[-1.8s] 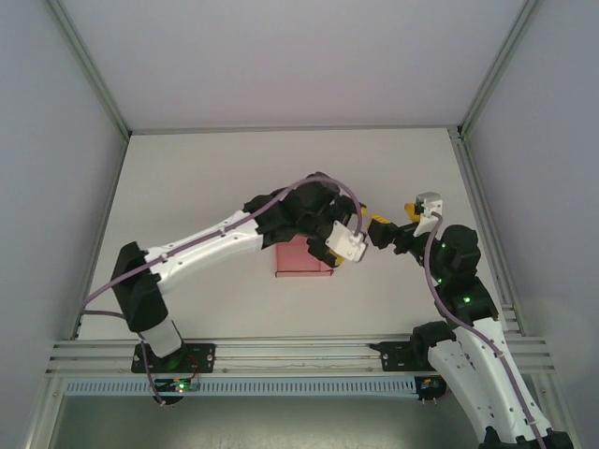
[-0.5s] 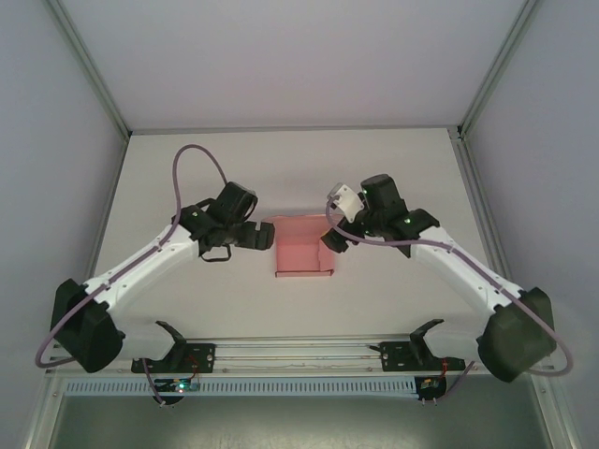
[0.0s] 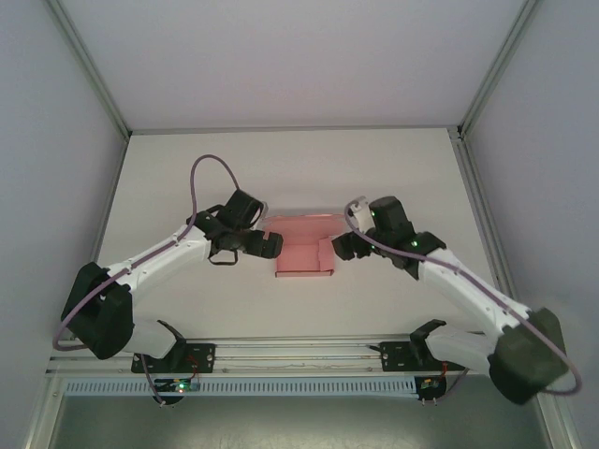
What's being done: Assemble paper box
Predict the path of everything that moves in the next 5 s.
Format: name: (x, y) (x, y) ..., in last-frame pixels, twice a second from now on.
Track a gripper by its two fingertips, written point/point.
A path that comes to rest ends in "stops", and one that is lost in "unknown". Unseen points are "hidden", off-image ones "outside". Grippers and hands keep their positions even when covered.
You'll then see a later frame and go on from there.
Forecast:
pink paper box: (304, 245) (304, 245) (306, 245) (313, 227) (314, 213) (294, 212) (274, 211) (300, 220) (311, 231) stops
robot's left gripper: (245, 236)/(276, 243) (256, 244)/(285, 247) (269, 247)/(296, 248) (260, 235)/(288, 237) (237, 230)/(266, 227) (252, 213)/(280, 213) (243, 219)/(274, 218) (224, 226)/(257, 225) (195, 241)/(229, 235) (199, 240)/(233, 235) (214, 233)/(246, 231)
robot's right gripper: (337, 239)/(359, 227) (335, 247)/(350, 248) (327, 255)/(337, 255) (340, 242)/(341, 242) (316, 216)/(316, 216) (287, 204)/(288, 204) (293, 205)/(293, 204) (340, 204)/(340, 204) (338, 241)/(338, 241) (328, 241)/(342, 238) (336, 231)/(349, 230)

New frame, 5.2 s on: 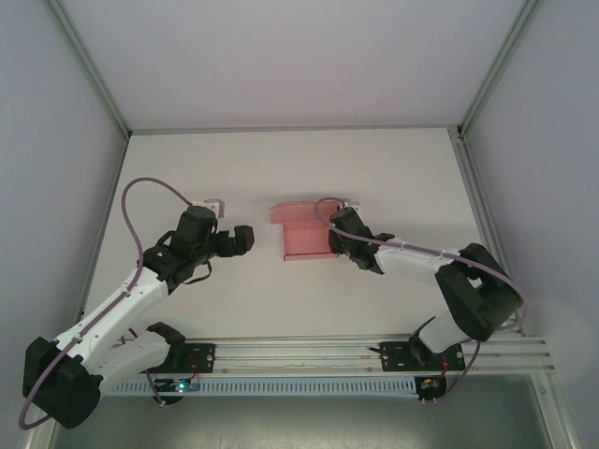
pink paper box: (310, 228) (314, 225) (309, 221) (306, 223) (307, 228) (307, 228) (307, 228) (306, 226) (305, 222) stops
robot's left gripper: (215, 231)/(247, 229) (214, 230)/(247, 228) (211, 228)/(244, 226) (207, 228)/(241, 227) (209, 228)/(242, 227) (229, 233)/(259, 238) (256, 217)/(279, 227) (274, 218)/(283, 223) (275, 211)/(276, 211) (275, 199)/(275, 199) (276, 199)/(276, 199)
robot's right gripper: (335, 233)/(343, 233) (338, 236)/(339, 236) (331, 233)/(332, 233) (330, 232)/(331, 231) (314, 223)/(331, 218) (335, 210)/(361, 190) (331, 207)/(337, 178) (330, 204)/(330, 197) (328, 198)/(328, 197) (324, 197)/(324, 197) (322, 200)/(322, 200)

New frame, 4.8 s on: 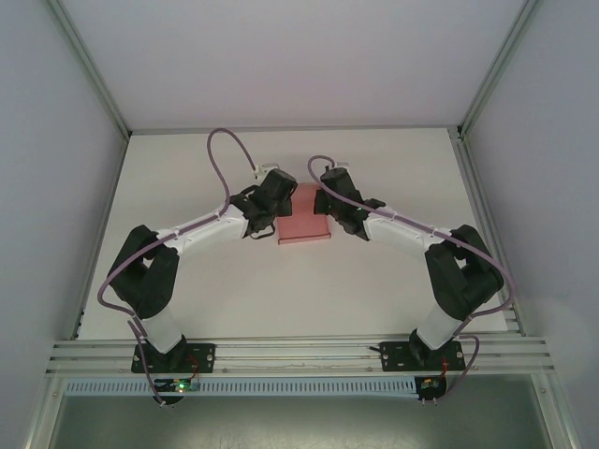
pink paper box: (303, 214) (301, 229) (299, 244) (291, 249) (284, 254) (285, 252) (291, 253) (296, 254) (295, 252) (294, 250) (295, 245)
robot's left gripper: (278, 195)/(278, 195) (278, 211)/(279, 211) (265, 230)/(284, 231) (242, 235)/(275, 232) (247, 244)/(271, 230) (261, 245)/(272, 237) (264, 244)/(271, 240) (269, 240)/(270, 239) (267, 240)/(268, 239) (267, 238)/(268, 238) (251, 223)/(272, 217)
robot's right gripper: (323, 193)/(324, 193) (324, 213)/(325, 213) (326, 229)/(326, 229) (320, 239)/(321, 239) (310, 246)/(311, 245) (308, 257)/(316, 252) (325, 279)/(353, 264) (321, 248)/(348, 246) (304, 250)/(325, 252) (305, 243)/(314, 247) (308, 238)/(314, 240)

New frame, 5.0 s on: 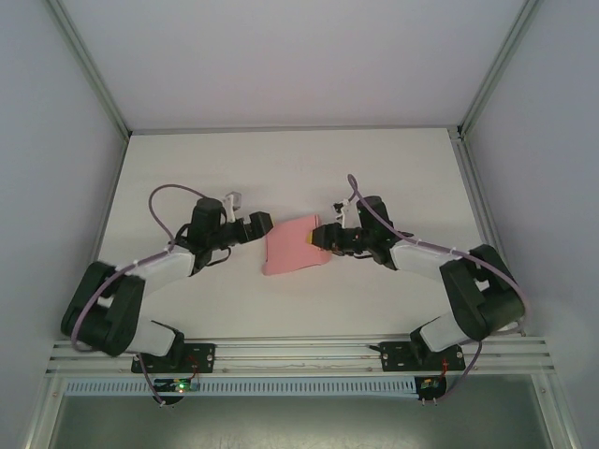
pink paper box: (295, 245) (305, 219) (301, 223) (300, 222) (295, 231) (291, 242) (290, 248) (289, 250) (289, 250) (289, 251) (286, 256)
robot's left gripper: (252, 224)/(272, 217) (272, 202)/(294, 230) (282, 214)/(292, 249) (281, 212)/(287, 230) (282, 219)/(286, 233) (274, 250)/(278, 262) (279, 243)/(284, 257) (280, 243)/(285, 256) (278, 242)/(284, 255) (275, 234)/(288, 259) (252, 221)/(276, 244)
robot's right gripper: (308, 238)/(314, 241) (316, 215)/(321, 224) (308, 216)/(313, 227) (311, 215)/(315, 226) (322, 201)/(335, 225) (325, 214)/(347, 205) (315, 235)/(332, 225) (313, 230)/(316, 228) (312, 228)/(313, 228) (315, 231)/(315, 231) (313, 235)/(314, 235)

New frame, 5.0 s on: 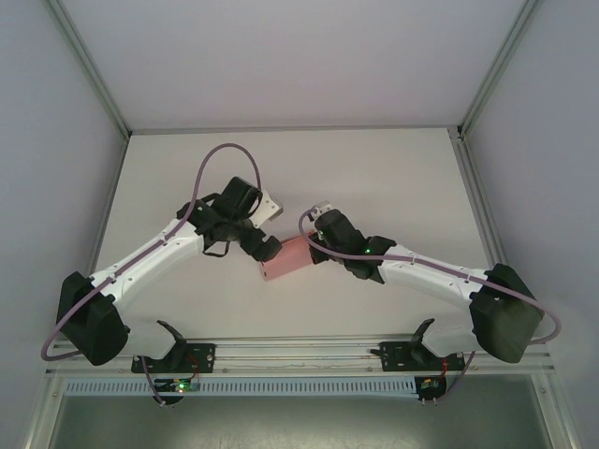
pink paper box: (286, 256) (284, 257) (282, 258) (282, 258) (282, 258) (282, 258) (285, 260) (288, 270) (291, 274) (293, 262) (294, 261)
robot's left gripper: (251, 221)/(275, 244) (250, 244)/(260, 250) (255, 245)/(257, 245) (253, 249)/(255, 249) (255, 250)/(256, 249) (254, 249)/(254, 249) (252, 254)/(252, 254) (266, 247)/(266, 247) (261, 265)/(261, 265) (268, 233)/(268, 233) (265, 237)/(265, 237)
robot's right gripper: (313, 235)/(314, 235) (314, 237)/(314, 237) (312, 243)/(312, 243) (308, 247)/(309, 247) (308, 247)/(309, 246) (308, 246)/(309, 246) (306, 247)/(306, 247) (294, 248)/(320, 239) (309, 234)/(338, 232) (322, 222)/(351, 223) (316, 222)/(341, 225)

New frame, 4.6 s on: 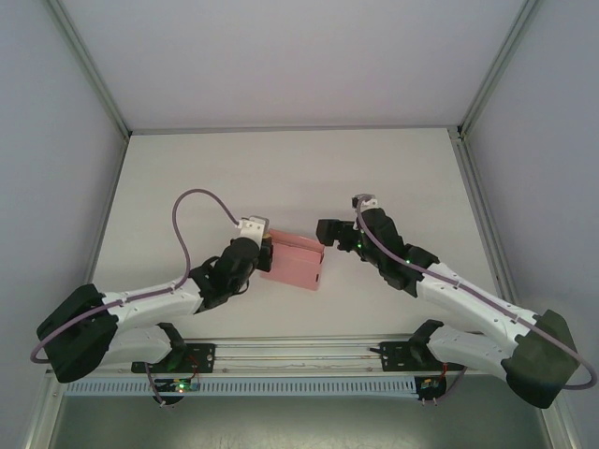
pink paper box: (293, 260) (294, 261) (295, 262) (295, 263) (292, 263) (289, 262) (288, 268) (286, 272) stops
robot's left gripper: (268, 233)/(268, 233) (264, 236)/(264, 236) (263, 242)/(263, 242) (266, 245)/(266, 245) (263, 244)/(263, 244) (263, 240)/(263, 240) (260, 255)/(260, 255) (259, 261)/(259, 261) (261, 266)/(266, 266) (237, 283)/(269, 283) (243, 260)/(267, 241)
robot's right gripper: (321, 221)/(350, 223) (316, 225)/(341, 227) (316, 238)/(339, 240) (312, 253)/(328, 253) (317, 257)/(322, 257) (317, 260)/(320, 260) stops

